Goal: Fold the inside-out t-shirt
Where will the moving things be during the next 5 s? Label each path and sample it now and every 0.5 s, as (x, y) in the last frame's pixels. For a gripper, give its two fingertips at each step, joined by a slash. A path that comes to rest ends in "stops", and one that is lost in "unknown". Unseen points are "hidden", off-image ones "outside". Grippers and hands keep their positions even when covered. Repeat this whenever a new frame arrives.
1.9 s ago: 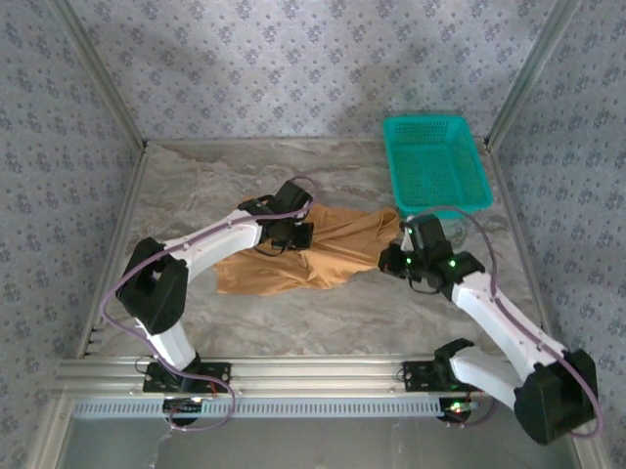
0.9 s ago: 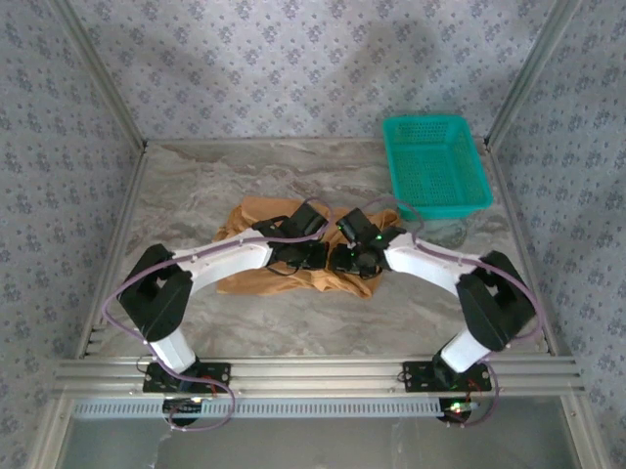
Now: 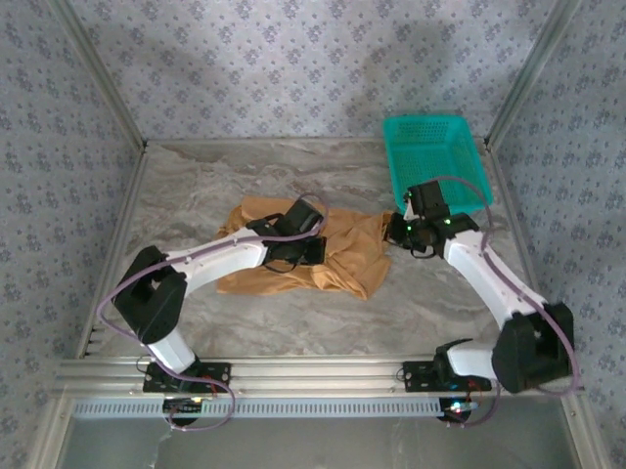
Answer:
robot's left gripper: (320, 256)/(320, 256) (324, 248)/(324, 248) (318, 245)/(318, 245) (321, 249)/(321, 249) (346, 256)/(346, 256) (346, 256)/(346, 256) (344, 258)/(344, 258) (334, 248)/(334, 248) (335, 252)/(335, 252) (332, 262)/(332, 262) (331, 265)/(332, 265)
robot's right gripper: (388, 235)/(388, 235) (351, 256)/(368, 256) (353, 279)/(362, 278) (378, 251)/(378, 251) (400, 264)/(403, 265) (375, 270)/(381, 271) (365, 272)/(366, 272) (367, 239)/(367, 239) (372, 270)/(387, 273) (364, 267)/(377, 269) (374, 296)/(374, 296)

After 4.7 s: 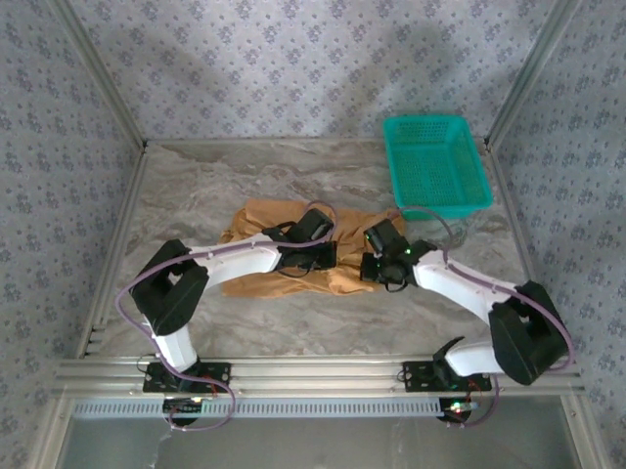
robot's left gripper: (332, 260)/(332, 260) (327, 269)/(334, 269) (344, 262)/(355, 273) (354, 269)/(360, 284) (358, 265)/(358, 265) (353, 255)/(353, 255) (349, 256)/(349, 256) (358, 231)/(358, 231) (359, 234)/(359, 234) (358, 236)/(358, 236) (352, 236)/(352, 236)
robot's right gripper: (369, 272)/(369, 273) (377, 303)/(377, 303) (397, 288)/(404, 291) (405, 289)/(411, 293) (388, 290)/(389, 291) (365, 269)/(371, 272) (373, 269)/(373, 270) (395, 240)/(395, 240) (364, 262)/(366, 263) (361, 251)/(373, 256) (356, 248)/(362, 251)

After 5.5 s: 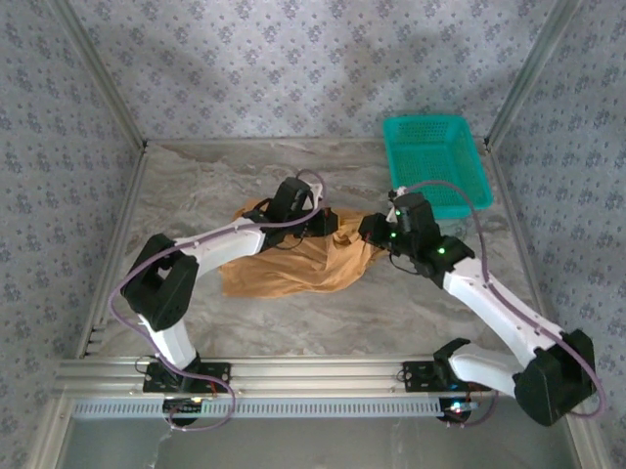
orange t-shirt: (299, 248) (303, 249) (303, 249) (303, 249) (303, 249) (304, 249) (305, 249) (307, 248) (308, 246) (308, 208) (301, 176)
robot's left gripper: (338, 223)/(338, 223) (342, 230)/(347, 230) (278, 243)/(293, 241) (219, 266)/(235, 256) (219, 270)/(234, 260) (216, 279)/(230, 269) (220, 261)/(227, 256) (222, 262)/(225, 260) (214, 233)/(214, 233) (176, 186)/(176, 186) (130, 78)/(130, 78)
robot's right gripper: (361, 225)/(361, 225) (388, 246)/(390, 247) (394, 259)/(403, 266) (386, 263)/(396, 271) (379, 259)/(390, 266) (386, 249)/(386, 249) (396, 243)/(396, 243) (396, 244)/(396, 244) (405, 234)/(405, 234) (433, 196)/(433, 196) (474, 77)/(474, 77)

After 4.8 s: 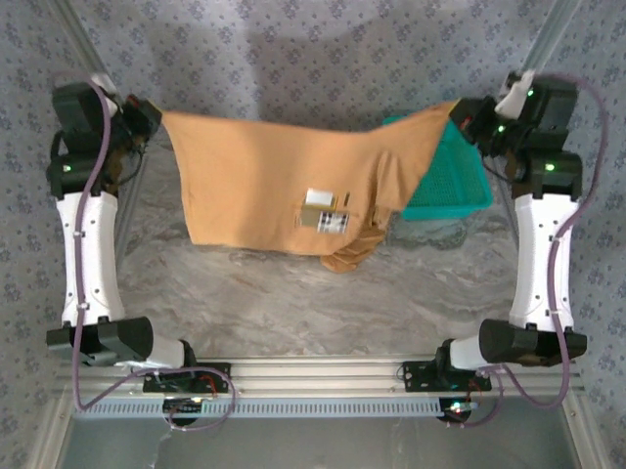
orange t-shirt: (303, 184) (298, 163) (302, 181) (302, 221) (311, 187) (311, 168) (306, 174) (300, 212) (300, 258) (300, 271) (300, 270)
robot's left gripper: (155, 111)/(155, 111) (123, 97)/(123, 97) (106, 111)/(106, 111) (129, 123)/(129, 123) (143, 130)/(143, 130) (144, 126)/(144, 126) (57, 87)/(57, 87) (87, 98)/(87, 98) (163, 167)/(168, 163) (176, 190)/(191, 176) (218, 237)/(230, 226)
robot's right gripper: (451, 110)/(451, 111) (471, 99)/(471, 99) (508, 92)/(508, 92) (481, 111)/(481, 111) (472, 112)/(472, 112) (468, 102)/(468, 102) (539, 67)/(539, 67) (527, 55)/(527, 55) (373, 111)/(376, 113) (349, 139)/(366, 150) (331, 210)/(350, 215)

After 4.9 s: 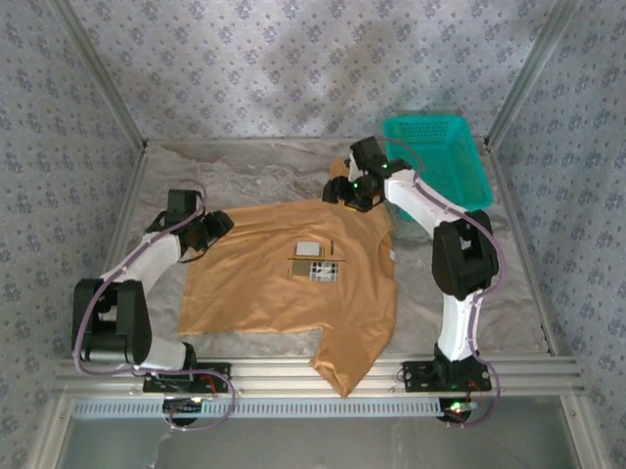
orange t-shirt: (300, 271) (300, 269) (300, 245) (300, 233) (300, 231) (299, 227) (296, 221) (298, 223) (302, 231) stops
robot's left gripper: (217, 235)/(228, 224) (212, 211)/(223, 201) (213, 181)/(219, 175) (205, 165)/(216, 157) (215, 219)/(228, 209) (202, 213)/(213, 201) (195, 222)/(208, 210) (199, 261)/(210, 248) (193, 275)/(205, 260) (184, 284)/(194, 271) (184, 290)/(194, 277)
robot's right gripper: (327, 199)/(346, 205) (333, 210)/(351, 216) (330, 179)/(346, 186) (334, 187)/(352, 195) (345, 211)/(364, 218) (348, 203)/(367, 210) (348, 212)/(369, 218) (352, 259)/(373, 264) (358, 270)/(380, 276) (348, 308)/(360, 308) (333, 342)/(349, 339)

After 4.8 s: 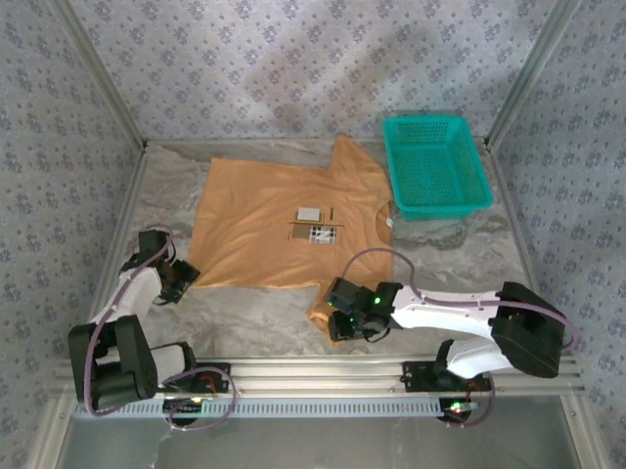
orange t-shirt: (302, 231) (302, 232) (303, 235) (305, 239) (305, 228) (303, 217) (301, 212) (299, 204) (285, 155) (282, 201) (286, 221)
robot's left gripper: (183, 290)/(193, 277) (185, 290)/(188, 285) (187, 290)/(187, 290) (185, 289)/(185, 289) (185, 276)/(185, 276) (184, 230)/(184, 230) (195, 222)/(195, 222) (189, 211)/(189, 211) (84, 129)/(84, 129) (90, 107)/(90, 107) (171, 150)/(171, 150)
robot's right gripper: (336, 332)/(350, 330) (349, 340)/(349, 340) (375, 344)/(375, 344) (393, 340)/(393, 340) (398, 295)/(398, 295) (387, 224)/(387, 224) (380, 206)/(380, 206) (388, 192)/(388, 192) (466, 119)/(466, 119) (482, 91)/(482, 91) (398, 111)/(398, 111)

